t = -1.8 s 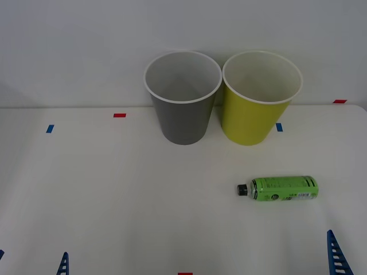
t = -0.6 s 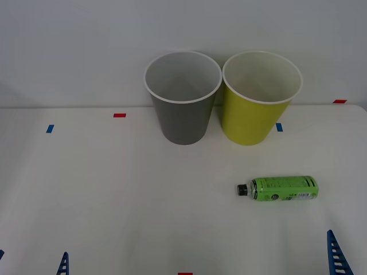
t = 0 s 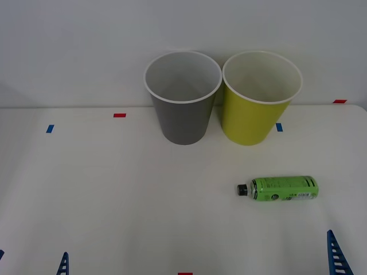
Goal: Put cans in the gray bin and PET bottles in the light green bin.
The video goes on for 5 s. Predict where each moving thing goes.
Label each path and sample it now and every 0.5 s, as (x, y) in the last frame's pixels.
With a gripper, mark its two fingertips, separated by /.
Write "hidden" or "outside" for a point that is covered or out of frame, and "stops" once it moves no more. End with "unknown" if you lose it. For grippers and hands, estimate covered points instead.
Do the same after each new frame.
robot's right gripper: (333, 233)/outside (333, 233)/outside (333, 233)/outside (321, 238)/outside (324, 221)/outside (324, 204)/outside (320, 189)/(365, 197) (324, 172)/(365, 190) (330, 175)/(356, 211) (322, 170)/(332, 211) (309, 168)/(317, 208)

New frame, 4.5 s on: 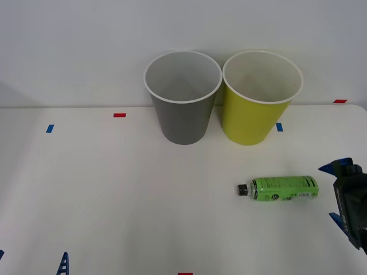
green PET bottle with black cap: (280, 188) (280, 188) (280, 188) (280, 188) (280, 188) (280, 188) (281, 188) (282, 188) (290, 184) (304, 176) (318, 169)
robot's right gripper: (323, 170)/(332, 212) (310, 168)/(318, 208) (296, 170)/(300, 210) (289, 171)/(293, 209) (286, 172)/(290, 208) (285, 173)/(289, 209) (289, 174)/(292, 207) (291, 186)/(292, 193) (292, 182)/(294, 188) (295, 168)/(299, 173) (314, 151)/(320, 154)

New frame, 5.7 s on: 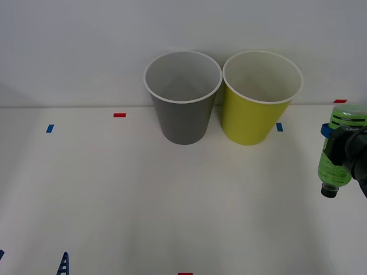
green PET bottle with black cap: (341, 148) (340, 128) (331, 82) (323, 35) (318, 3) (309, 9) (293, 35) (277, 61) (264, 87) (263, 106) (261, 108)
robot's right gripper: (336, 126)/(344, 126) (337, 109)/(346, 109) (341, 53)/(351, 53) outside outside outside outside outside outside outside (322, 21)/outside

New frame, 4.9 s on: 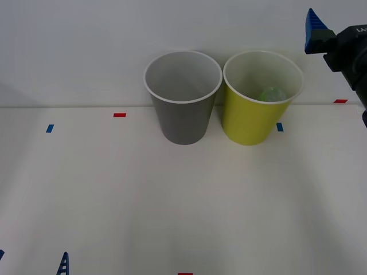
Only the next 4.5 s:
robot's right gripper: (313, 9)/outside (333, 60)/outside (342, 92)/outside (341, 101)/outside (337, 126)/outside (347, 172)/outside (358, 214)/outside (350, 245)/outside (357, 249)/outside (357, 249)/outside

